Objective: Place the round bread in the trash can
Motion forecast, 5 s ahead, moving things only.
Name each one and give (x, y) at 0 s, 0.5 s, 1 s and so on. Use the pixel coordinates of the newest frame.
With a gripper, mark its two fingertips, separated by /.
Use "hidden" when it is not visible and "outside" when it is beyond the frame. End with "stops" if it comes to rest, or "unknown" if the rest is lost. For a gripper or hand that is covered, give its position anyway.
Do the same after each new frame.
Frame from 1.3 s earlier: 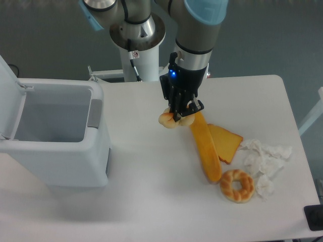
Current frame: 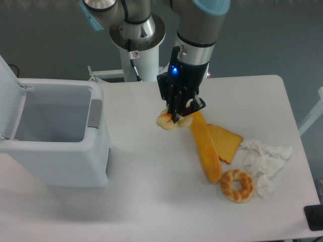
round knotted bread roll: (174, 119) (167, 121) (156, 120) (127, 110) (86, 105) (58, 104) (50, 105) (47, 108) (46, 111) (45, 115) (44, 117)
gripper: (173, 119)/(173, 119) (169, 122)/(169, 122) (159, 124)/(159, 124) (133, 110)/(133, 110) (83, 108)/(83, 108) (58, 107)/(58, 107) (48, 108)/(48, 108) (47, 110)/(47, 110) (45, 113)/(45, 113) (43, 119)/(43, 119) (43, 119)/(43, 119)

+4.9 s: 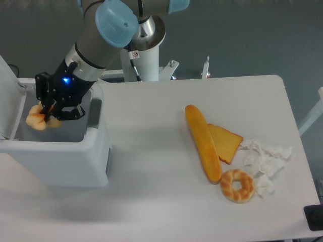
round knotted bread roll: (44, 117) (44, 117) (44, 117) (44, 117) (46, 120) (51, 136) hidden hidden hidden hidden hidden
gripper: (43, 120)/(43, 120) (44, 119)/(43, 117) (47, 122)/(40, 114) (48, 123)/(39, 113) (50, 124)/(38, 112) (51, 125)/(37, 110) (53, 126)/(37, 109) (65, 129)/(45, 108) (97, 129)/(67, 104) (120, 123)/(88, 99) (144, 114)/(112, 96)

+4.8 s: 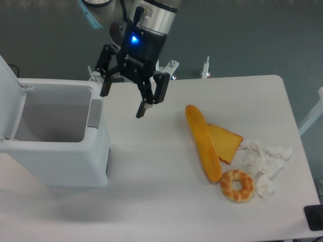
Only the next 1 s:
gripper: (139, 116)/(106, 97) (160, 108)/(129, 93) (166, 106)/(144, 90)

